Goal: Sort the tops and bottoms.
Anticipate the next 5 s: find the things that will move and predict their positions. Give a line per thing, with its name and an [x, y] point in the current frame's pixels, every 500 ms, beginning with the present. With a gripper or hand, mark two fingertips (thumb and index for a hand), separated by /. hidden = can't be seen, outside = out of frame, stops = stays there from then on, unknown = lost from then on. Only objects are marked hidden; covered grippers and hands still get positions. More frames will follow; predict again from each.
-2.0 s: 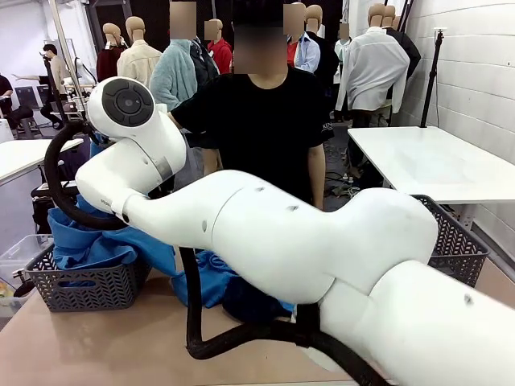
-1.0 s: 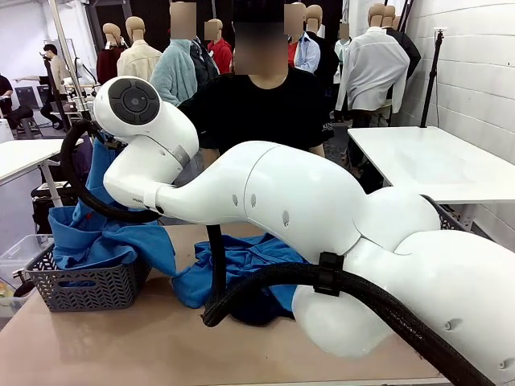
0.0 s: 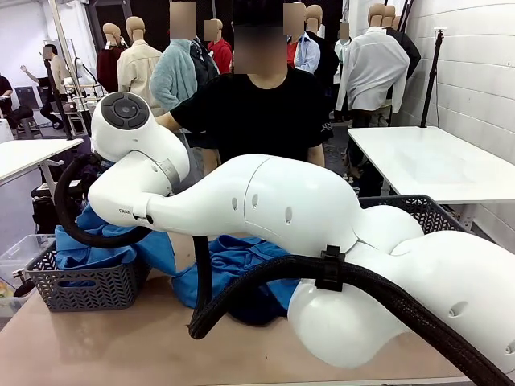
hand on the left: [125, 163]/[115, 179] [125, 163]/[115, 179] [126, 164]/[116, 179] [132, 168]/[122, 184] [139, 173]/[129, 188] [146, 179]/[136, 192] [174, 201]/[165, 207] [194, 211]/[187, 219] [215, 221]/[209, 232] [231, 229]/[226, 242] [232, 228]/[227, 242]
robot's right gripper: [108, 176]/[108, 175] [109, 188]/[103, 170] [114, 193]/[102, 161] [114, 187]/[98, 156] [113, 183]/[93, 153] [114, 187]/[95, 157] [123, 183]/[97, 156] [214, 169]/[177, 171] [213, 169]/[176, 170] [284, 143]/[247, 163] [362, 160]/[320, 181]

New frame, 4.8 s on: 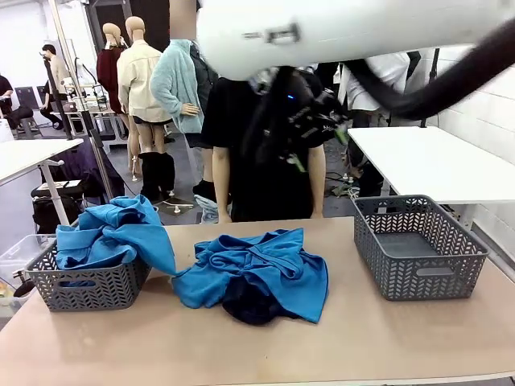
robot's left gripper: outside outside outside outside outside [9, 113]/outside [77, 154]/[51, 148] [75, 153]/[49, 148] [76, 153]/[50, 147] [163, 182]/[141, 168] [208, 219]/[189, 199]
robot's right gripper: [336, 143]/[298, 167] [352, 157]/[312, 179] [361, 157]/[319, 177] [427, 205]/[377, 214] [426, 206]/[376, 215] [441, 200]/[389, 208] outside/[512, 196] outside/[509, 196] outside outside outside

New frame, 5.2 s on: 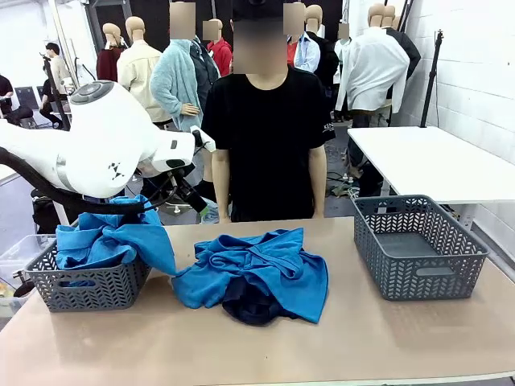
bright blue garment: [255, 270] [255, 270] [255, 270] [255, 270] [255, 270] [255, 270] [255, 269] [256, 258] [256, 206] [258, 150] [261, 110]
robot's left gripper: [208, 214]/[189, 194] [212, 222]/[194, 203] [224, 243]/[208, 224] [229, 259]/[213, 240] [229, 264]/[214, 248] [228, 262]/[220, 254] [226, 258]/[224, 256] [228, 249]/[227, 247] [230, 156]/[229, 154] [244, 70]/[242, 68] outside

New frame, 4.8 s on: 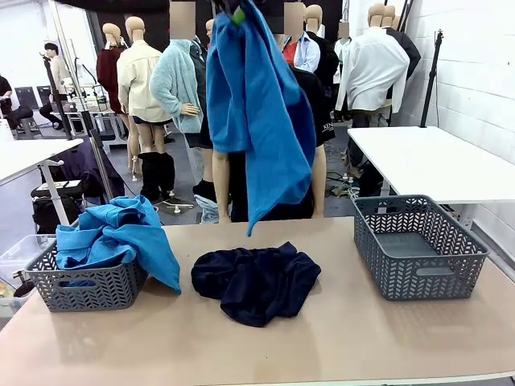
bright blue garment: [260, 111] [262, 109] [262, 108] [262, 108] [262, 108] [262, 108] [262, 108] [196, 95] [130, 81] [74, 83] [63, 134]
hand on the left: [232, 228]/[227, 242] [232, 228]/[227, 242] [194, 209]/[188, 224] [156, 189]/[149, 205] [117, 170]/[109, 187] [115, 172]/[106, 189] [112, 175]/[102, 191] [119, 170]/[109, 185] [126, 165]/[115, 179] [132, 160]/[121, 174] [135, 159]/[124, 172]
hand on the right: [311, 225]/[315, 239] [311, 225]/[315, 239] [308, 225]/[312, 239] [306, 226]/[309, 239] [303, 226]/[306, 240] [301, 226]/[304, 240] [299, 227]/[303, 240] [304, 226]/[307, 240] [309, 226]/[312, 240] [313, 226]/[316, 240] [314, 227]/[317, 241]
robot's left gripper: [242, 9]/[239, 7] outside [243, 1]/outside [243, 1]/outside [243, 1]/outside [243, 1]/outside [243, 1]/outside [242, 1]/outside outside outside [26, 32]/[22, 32]

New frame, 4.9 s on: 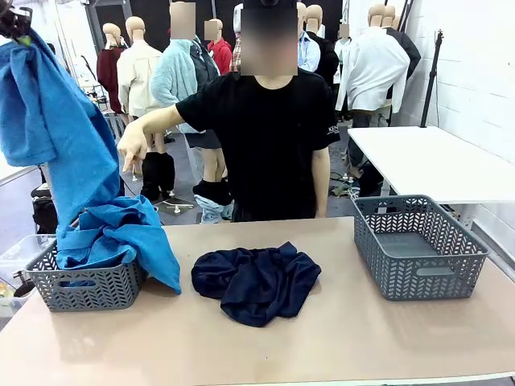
bright blue garment: [62, 133] [67, 138] [75, 151] [95, 190] [102, 212] [103, 217] stops
hand on the left: [134, 158]/[124, 172] [137, 159]/[126, 173] [138, 159]/[128, 174] [137, 160]/[127, 175] [141, 167]/[132, 180] [174, 195]/[167, 207] [223, 228]/[217, 241] [229, 228]/[224, 242] stops
robot's left gripper: [23, 36]/[18, 36] [26, 41]/[22, 41] [38, 65]/[33, 64] [70, 141]/[66, 141] [86, 198]/[82, 198] [87, 215]/[83, 215] [92, 199]/[74, 199] [93, 164]/[59, 162] [85, 137]/[49, 134] [89, 142]/[53, 139] [35, 108]/outside

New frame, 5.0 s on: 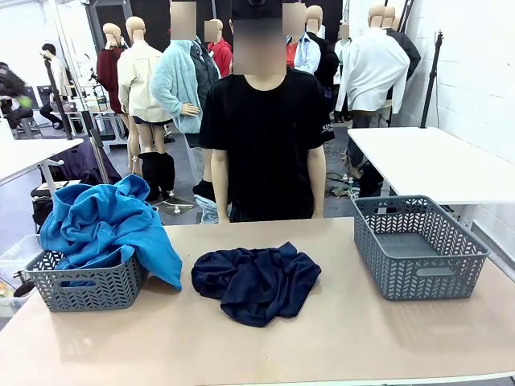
robot's left gripper: [35, 108]/outside outside outside stops
robot's right gripper: outside [448, 84]/[411, 112] [356, 161]/[327, 182] [354, 172]/[322, 190] [332, 176]/[305, 194] [279, 217]/[259, 228] [267, 252]/[249, 263] [269, 256]/[250, 270] [270, 258]/[251, 273] [271, 260]/[253, 274] [267, 265]/[257, 273]

